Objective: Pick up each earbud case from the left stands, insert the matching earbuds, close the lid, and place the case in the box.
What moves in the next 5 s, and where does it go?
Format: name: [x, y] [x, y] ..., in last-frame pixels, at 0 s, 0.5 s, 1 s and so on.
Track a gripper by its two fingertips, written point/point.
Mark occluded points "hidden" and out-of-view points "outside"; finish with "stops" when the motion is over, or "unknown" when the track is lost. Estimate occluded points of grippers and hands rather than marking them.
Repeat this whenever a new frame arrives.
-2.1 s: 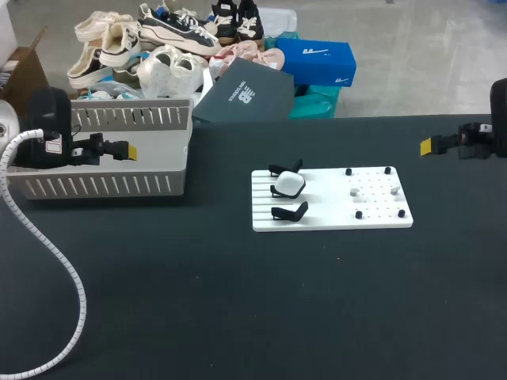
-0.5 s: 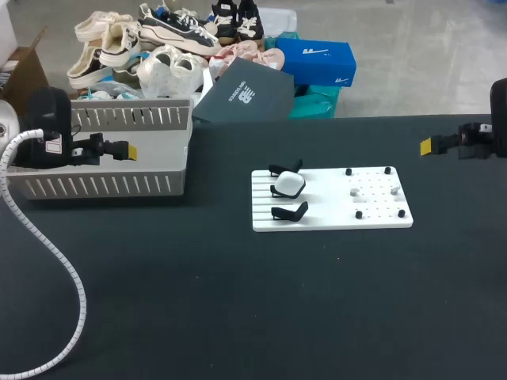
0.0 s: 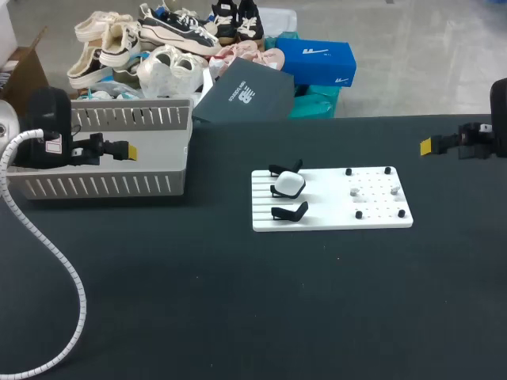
robot's left gripper: [99, 160]/[135, 155] [116, 133]/[147, 144] [153, 118]/[171, 147] [195, 126]/[203, 159] [228, 147]/[230, 179] [251, 162]/[253, 182] [263, 170]/[267, 190] [269, 171]/[272, 186] [272, 175]/[273, 190] [276, 177]/[277, 191] [282, 179]/[284, 193]

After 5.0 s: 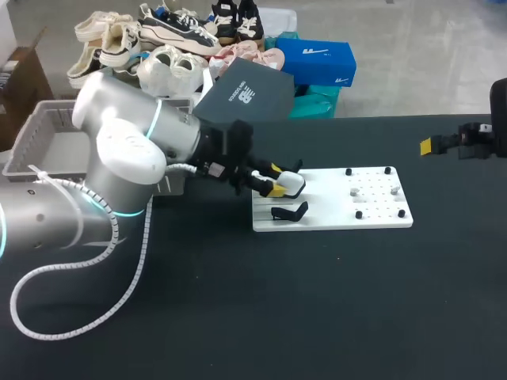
white earbud case: [289, 184] [289, 183] [288, 179] [285, 167] [289, 159] [295, 168] [300, 175] [301, 176] [306, 178] [316, 178] [323, 179]
robot's left gripper: [282, 179]/[284, 193] [287, 179]/[289, 192] [286, 181]/[287, 189] [284, 167]/[284, 175] [292, 159]/[291, 169] [301, 172]/[300, 182] [302, 173]/[301, 185] [302, 173]/[302, 185] [307, 176]/[307, 187] [318, 177]/[318, 188] [324, 178]/[324, 188]
robot's right gripper: [425, 151]/[459, 154] [425, 151]/[459, 154] [425, 151]/[459, 154] [425, 151]/[459, 154] [425, 151]/[459, 154] [425, 151]/[459, 154] [425, 151]/[459, 154] [425, 151]/[459, 154] [425, 151]/[459, 154] [407, 172]/[438, 165] [389, 189]/[418, 177]

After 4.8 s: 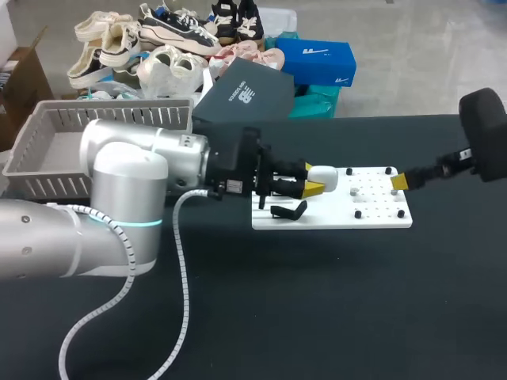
robot's right gripper: [397, 184]/[426, 173] [369, 196]/[400, 186] [341, 198]/[373, 187] [338, 193]/[370, 185] [333, 189]/[366, 182] [329, 187]/[362, 180] [330, 186]/[363, 180] [329, 184]/[363, 178] [329, 168]/[363, 161] [369, 158]/[406, 150] [391, 180]/[431, 166]

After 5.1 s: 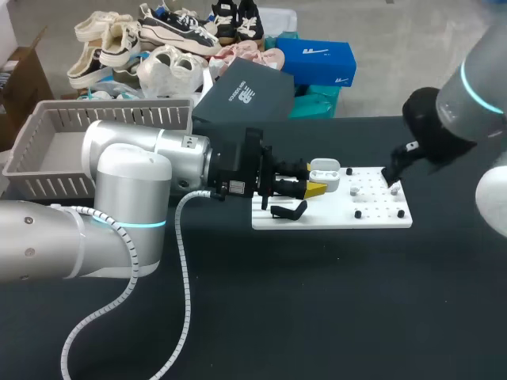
white earbud: [395, 189] [395, 189] [395, 189] [395, 189] [395, 189] [395, 187] [395, 182] [395, 178] hidden hidden hidden
robot's right gripper: [390, 183]/[430, 168] [386, 190]/[419, 176] [391, 192]/[410, 183] [389, 192]/[407, 184] [390, 192]/[406, 185] [392, 192]/[404, 186] [394, 191]/[401, 188] [394, 189]/[401, 186] [396, 165]/[403, 161] [384, 155]/[391, 151] [364, 158]/[371, 154]

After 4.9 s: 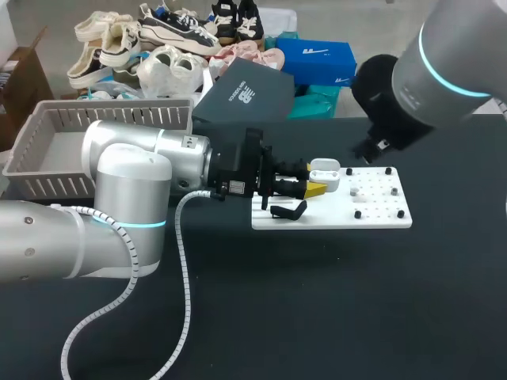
white earbud: hidden [343, 170] [344, 165] [347, 164] [352, 163] [357, 164] [362, 171] [351, 165] [341, 164] [338, 165] [334, 166]
robot's right gripper: [369, 157]/[376, 152] [349, 169]/[356, 165] [351, 168]/[358, 164] [346, 161]/[355, 160] [347, 167]/[355, 167] [357, 161]/[366, 163] [359, 176]/[369, 178] [352, 169]/[361, 172] [341, 166]/[350, 168] [338, 166]/[347, 168] [332, 168]/[341, 170]

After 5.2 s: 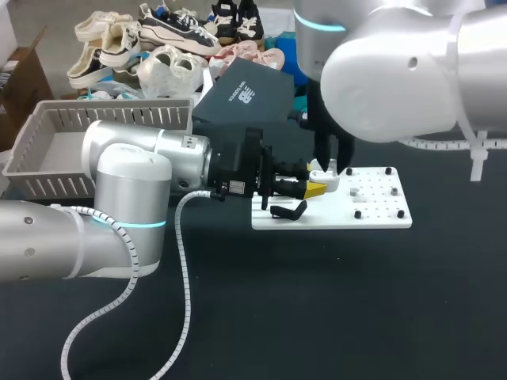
white earbud case: [324, 176] [324, 176] [324, 176] [324, 176] [324, 176] [324, 176] [320, 176] [303, 177] stops
white earbud: [332, 167] [331, 167] [331, 168] [332, 169] [332, 171] [332, 174] [328, 174] [311, 175] stops
robot's left gripper: [324, 178]/[325, 188] [324, 178]/[325, 188] [324, 178]/[325, 188] [324, 178]/[325, 188] [324, 178]/[325, 188] [324, 178]/[325, 188] [320, 177]/[321, 187] [303, 179]/[304, 189] stops
robot's right gripper: [331, 170]/[340, 172] [330, 170]/[339, 172] [331, 171]/[340, 173] [332, 172]/[340, 174] [329, 173]/[342, 176] [323, 160]/[341, 165] [359, 144]/[376, 150] [368, 167]/[391, 175] [356, 179]/[384, 188] [348, 187]/[370, 194] [348, 186]/[366, 194]

